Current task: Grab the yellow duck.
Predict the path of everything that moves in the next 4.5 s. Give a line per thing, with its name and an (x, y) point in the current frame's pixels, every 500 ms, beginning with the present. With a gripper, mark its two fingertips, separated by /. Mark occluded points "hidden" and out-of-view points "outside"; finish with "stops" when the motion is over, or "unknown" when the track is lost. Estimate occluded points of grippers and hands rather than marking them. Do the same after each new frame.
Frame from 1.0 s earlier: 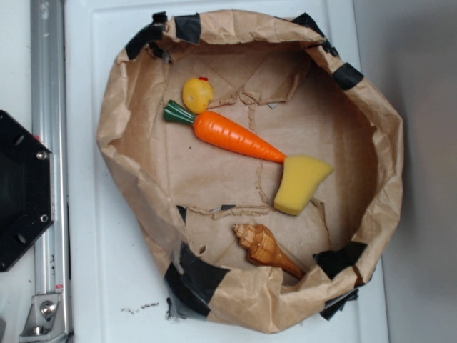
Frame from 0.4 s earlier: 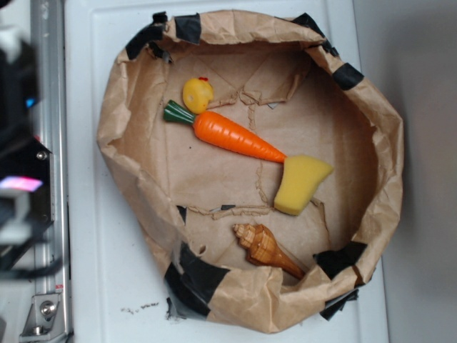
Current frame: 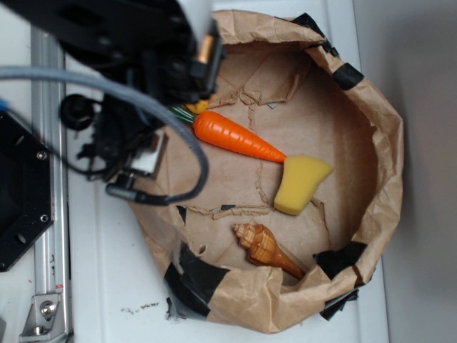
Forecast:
orange toy carrot: (224, 134) (224, 134) (224, 134) (224, 134) (224, 134) (224, 168) (224, 226) stops
black robot gripper: (134, 113)/(180, 93) (176, 124)/(222, 110) (181, 110)/(222, 97) (180, 102)/(217, 89) (179, 103)/(216, 90) (187, 103)/(220, 91) (200, 103)/(228, 93) (194, 104)/(222, 94) (189, 104)/(216, 94) (174, 111)/(206, 100)

